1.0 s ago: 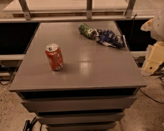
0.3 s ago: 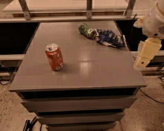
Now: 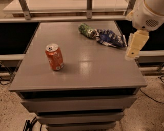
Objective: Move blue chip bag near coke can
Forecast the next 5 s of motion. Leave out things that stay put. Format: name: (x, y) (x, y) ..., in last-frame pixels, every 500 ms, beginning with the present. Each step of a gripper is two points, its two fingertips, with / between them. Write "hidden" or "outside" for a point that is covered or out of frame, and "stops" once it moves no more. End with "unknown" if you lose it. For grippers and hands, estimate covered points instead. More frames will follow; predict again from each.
blue chip bag: (111, 38) (111, 38) (111, 38) (111, 38) (111, 38) (111, 38) (111, 38) (111, 39) (111, 36) (113, 33) (112, 32)
green soda can: (87, 31) (87, 31) (87, 31) (87, 31) (87, 31) (87, 31) (87, 31) (87, 31) (87, 30) (90, 30) (92, 29)
robot gripper: (129, 59)/(127, 18) (118, 49)/(118, 12) (111, 43)/(115, 10) (108, 43)/(113, 15) (107, 45)/(113, 20) (107, 46)/(112, 25) (107, 46)/(112, 31) (108, 44)/(110, 37) (109, 40)/(110, 36) (110, 39)/(111, 35) (109, 38)/(110, 35)

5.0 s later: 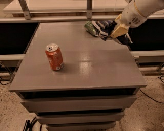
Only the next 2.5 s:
blue chip bag: (112, 32) (105, 38) (97, 45) (90, 49) (85, 50) (85, 59)
green soda can: (92, 29) (96, 27) (99, 26) (100, 25) hidden hidden
robot gripper: (109, 38)/(110, 35) (103, 45)/(105, 41) (96, 51)/(98, 46) (89, 55)/(90, 50) (83, 57)/(85, 52) (82, 66)/(82, 41)

